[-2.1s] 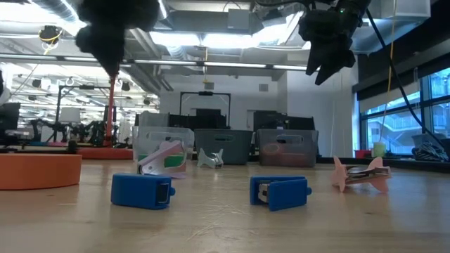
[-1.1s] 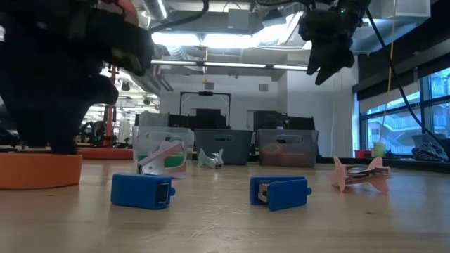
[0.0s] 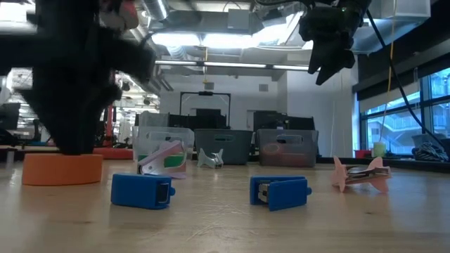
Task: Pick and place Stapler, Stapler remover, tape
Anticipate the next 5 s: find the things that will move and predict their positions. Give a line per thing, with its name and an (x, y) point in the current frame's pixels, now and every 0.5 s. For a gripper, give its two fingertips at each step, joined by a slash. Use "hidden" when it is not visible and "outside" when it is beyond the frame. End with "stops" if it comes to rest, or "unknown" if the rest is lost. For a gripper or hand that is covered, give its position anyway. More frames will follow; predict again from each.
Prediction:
orange tape roll: (63, 169) (52, 146) (182, 60) (230, 23) (236, 19) (240, 14) (242, 12) (242, 11) (266, 36) (290, 87) (287, 125)
robot's left gripper: (86, 157)/(74, 161) (65, 167)/(63, 167) (199, 66)/(200, 64) (236, 33)/(237, 30) (242, 31)/(242, 29) (245, 20)/(245, 17) (246, 21)/(246, 19) (246, 22)/(247, 15) (241, 34)/(243, 14) (244, 31)/(247, 10) (246, 30)/(249, 8)
robot's right gripper: (310, 74)/(317, 85) (309, 74)/(316, 84) (293, 60)/(301, 75) outside/(259, 21) outside/(252, 11) outside/(244, 11) outside/(237, 7) outside/(234, 1) (265, 28)/(266, 31) (282, 94)/(283, 95) (281, 128)/(282, 129)

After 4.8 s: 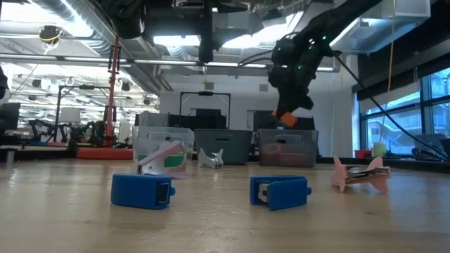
orange tape roll: (285, 117) (289, 138) (288, 148) stops
blue mini stapler: (142, 191) (142, 191) (142, 191) (142, 191) (142, 191) (142, 191) (142, 191) (149, 191) (165, 135) (233, 79) hidden
robot's left gripper: (246, 30)/(249, 8) (246, 30)/(249, 8) (247, 27)/(250, 5) (250, 30)/(253, 8) (238, 54)/(238, 16) (175, 34)/outside (190, 136)/(125, 135) (170, 196)/(110, 209) (151, 148)/(141, 148) (230, 82)/(230, 82) (221, 129)/(222, 128)
robot's right gripper: (278, 118)/(279, 119) (285, 144)/(286, 145) (281, 141)/(287, 146) (279, 73)/(285, 84) (302, 47)/(309, 58) (303, 51)/(308, 59) (304, 50)/(309, 59) (304, 50)/(309, 59) (304, 50)/(309, 59) stops

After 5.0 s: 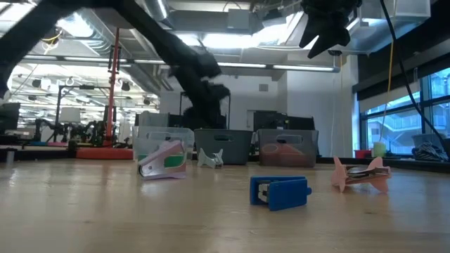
robot's left gripper: (221, 129)/(222, 128) (226, 151)/(228, 150) (227, 135)/(236, 133) (211, 113)/(223, 107) (203, 128)/(187, 131) (215, 133)/(202, 135) (215, 146)/(203, 149) (214, 160)/(202, 164) (209, 161)/(198, 166) (208, 159)/(197, 165) (208, 155)/(198, 160)
robot's right gripper: (301, 48)/(308, 58) (302, 51)/(310, 60) (303, 53)/(311, 61) (310, 57)/(318, 65) (309, 56)/(317, 64) (305, 54)/(313, 62) stops

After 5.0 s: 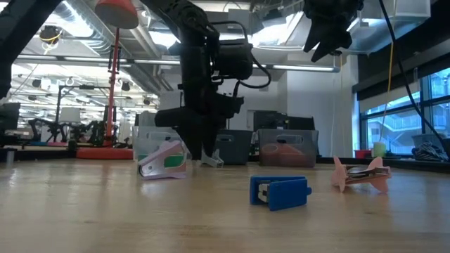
white staple remover: (212, 159) (214, 159) (210, 158) (192, 150) (175, 142) (167, 143) (166, 150) stops
robot's left gripper: (208, 155)/(198, 160) (208, 165)/(199, 169) (201, 164)/(199, 165) (199, 98)/(199, 98) (175, 129)/(176, 128) (172, 150)/(174, 150) (164, 130)/(172, 128) (182, 75)/(187, 56) (171, 69)/(176, 60) (154, 119)/(157, 121) (148, 163)/(157, 163)
robot's right gripper: (305, 53)/(312, 62) (305, 53)/(312, 62) (305, 52)/(312, 62) (304, 52)/(311, 62) (303, 51)/(312, 62) (303, 51)/(311, 61) (303, 51)/(311, 61) (307, 51)/(314, 62) (313, 19)/(313, 36) outside/(310, 21) outside/(311, 17)

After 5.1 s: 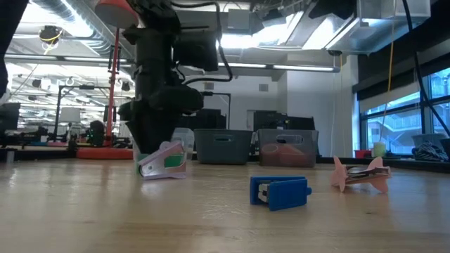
green tape roll: (159, 161) (179, 129) (261, 20) (271, 1) hidden hidden hidden (319, 11) (304, 58) (289, 104) (288, 137)
robot's left gripper: (149, 163)/(158, 164) (172, 144)/(174, 143) (258, 36)/(260, 34) outside outside outside outside (265, 21)/outside outside stops
robot's right gripper: outside/(311, 17) outside/(312, 19) outside/(301, 3) outside outside outside outside outside (299, 53)/(299, 54) (284, 108)/(284, 109) (280, 138)/(280, 139)

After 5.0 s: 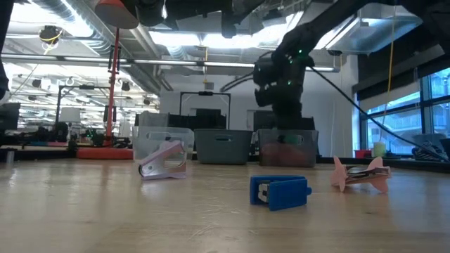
green tape roll: (288, 137) (283, 141) (281, 146) stops
robot's left gripper: outside outside outside (275, 1)/outside (264, 25)/outside (262, 56)/(275, 11) (300, 131)/(326, 94) (283, 159)/(306, 136) (209, 131)/(226, 111) (152, 153)/(160, 158) (158, 126)/(168, 122)
robot's right gripper: (280, 138)/(280, 139) (280, 147)/(282, 150) (273, 109)/(278, 115) (315, 43)/(317, 59) (341, 31)/(345, 49) (319, 18)/(321, 37) (319, 14)/(320, 34) (320, 13)/(320, 34) (324, 13)/(323, 34) stops

